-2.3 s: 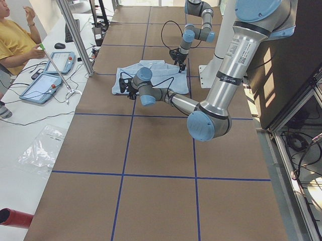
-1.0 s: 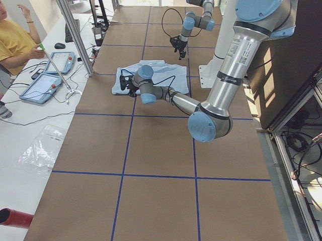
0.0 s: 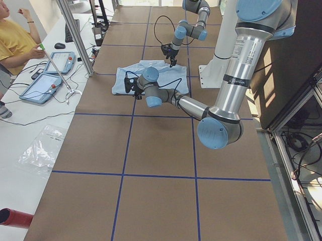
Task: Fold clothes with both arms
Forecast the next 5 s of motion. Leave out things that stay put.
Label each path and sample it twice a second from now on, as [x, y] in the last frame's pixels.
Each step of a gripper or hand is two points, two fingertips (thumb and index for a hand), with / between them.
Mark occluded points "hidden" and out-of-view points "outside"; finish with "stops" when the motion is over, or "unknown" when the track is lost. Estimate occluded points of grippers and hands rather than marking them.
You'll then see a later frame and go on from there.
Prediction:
hand on the left: [22, 13]/[18, 11] [22, 12]/[18, 11] [22, 12]/[18, 11] [21, 12]/[17, 11] [20, 13]/[16, 11] [20, 13]/[16, 11] [23, 12]/[20, 9] [26, 11]/[25, 8] stops
hand on the right: [40, 45]/[45, 51] [40, 45]/[45, 51] [40, 45]/[45, 51] [40, 45]/[45, 51] [40, 45]/[45, 51] [40, 45]/[45, 51] [29, 34]/[31, 35] [16, 21]/[15, 18] [11, 17]/[9, 11] stops
robot's right gripper: [169, 67]/[166, 59] [168, 61]/[164, 54] [168, 62]/[167, 55] [173, 65]/[178, 60] [176, 67]/[184, 65] [177, 69]/[185, 67] [178, 70]/[186, 68] [178, 70]/[186, 68] [180, 71]/[185, 69] stops

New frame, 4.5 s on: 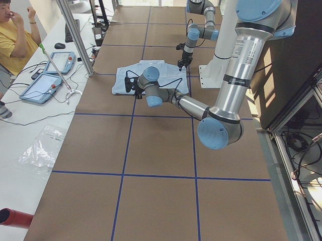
hand on the left: [28, 11]/[27, 8] [28, 11]/[27, 8] [28, 11]/[27, 8] [28, 11]/[27, 7] [28, 10]/[28, 6] [27, 9]/[26, 5] [25, 9]/[24, 5] [24, 9]/[21, 5] [14, 12]/[10, 9] [6, 16]/[2, 12] [6, 16]/[2, 12]
hand on the right: [11, 17]/[10, 12] [11, 17]/[10, 12] [11, 17]/[10, 12] [13, 18]/[12, 13] [18, 21]/[21, 18] [18, 22]/[22, 19] [10, 20]/[13, 15] [2, 17]/[5, 12] [16, 27]/[20, 25] [29, 36]/[34, 37] [32, 39]/[36, 41]
robot's left gripper: [134, 96]/[134, 90] [134, 95]/[134, 90] [134, 95]/[134, 90] [142, 88]/[140, 83] [166, 87]/[164, 82] [181, 92]/[177, 87] [186, 92]/[183, 87] [189, 93]/[186, 88] [191, 93]/[188, 89] [189, 90]/[189, 90] [189, 85]/[189, 85]

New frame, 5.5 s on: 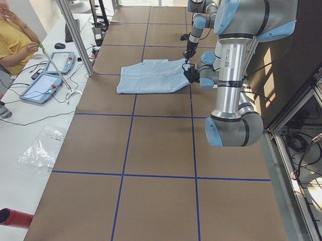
light blue shirt: [153, 77] [155, 75] [154, 75] [151, 75] [148, 76] [146, 76] [144, 76] stops
hand on the left: [6, 16]/[2, 12] [5, 12]/[2, 8] [5, 11]/[1, 7] [5, 13]/[1, 9] [5, 15]/[1, 11] [4, 14]/[1, 10] [5, 13]/[2, 9] [8, 12]/[4, 8] [9, 13]/[6, 8] [10, 13]/[7, 9] [10, 16]/[6, 12]
robot's left gripper: [192, 78]/[192, 78] [191, 69]/[191, 69] [174, 65]/[174, 65] [156, 69]/[156, 69] [142, 73]/[142, 73] [133, 79]/[133, 79] [127, 84]/[127, 84] [123, 88]/[123, 88] [120, 92]/[118, 87] [119, 93]/[118, 88] [115, 102]/[117, 97]
robot's right gripper: [188, 61]/[188, 61] [187, 55]/[187, 55] [173, 53]/[173, 53] [158, 54]/[158, 54] [144, 57]/[144, 57] [136, 60]/[136, 60] [133, 63]/[133, 63] [130, 65]/[130, 65] [122, 63]/[128, 61] [121, 57]/[128, 53] [129, 41]/[134, 37]

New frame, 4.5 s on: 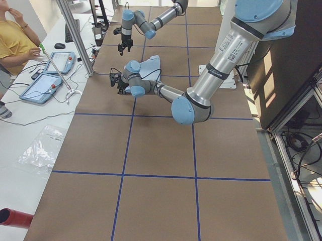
hand on the left: [11, 13]/[8, 9] [10, 16]/[6, 13] [11, 16]/[7, 13] [10, 16]/[7, 12] [7, 17]/[3, 14] [6, 17]/[2, 14] [7, 16]/[4, 12] [8, 16]/[5, 12] [9, 16]/[6, 12] [10, 17]/[8, 13] [12, 18]/[10, 14]
robot's left gripper: [119, 93]/[118, 88] [115, 104]/[116, 98] [111, 126]/[117, 117] [111, 151]/[120, 137] [115, 155]/[122, 139] [131, 158]/[137, 141] [136, 158]/[141, 142] [136, 156]/[142, 140] stops
robot's right gripper: [122, 56]/[129, 52] [129, 40]/[134, 36] [138, 21]/[140, 17] [150, 12]/[151, 8] [152, 11]/[153, 7] [155, 9]/[155, 5] [156, 9]/[156, 5] stops

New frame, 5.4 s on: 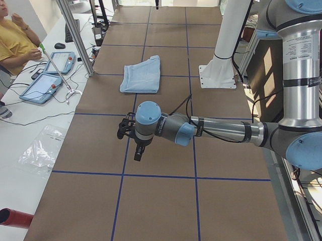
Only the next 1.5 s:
hand on the left: [13, 19]/[12, 15] [23, 20]/[22, 15] [24, 16]/[24, 11] [24, 13]/[25, 7]

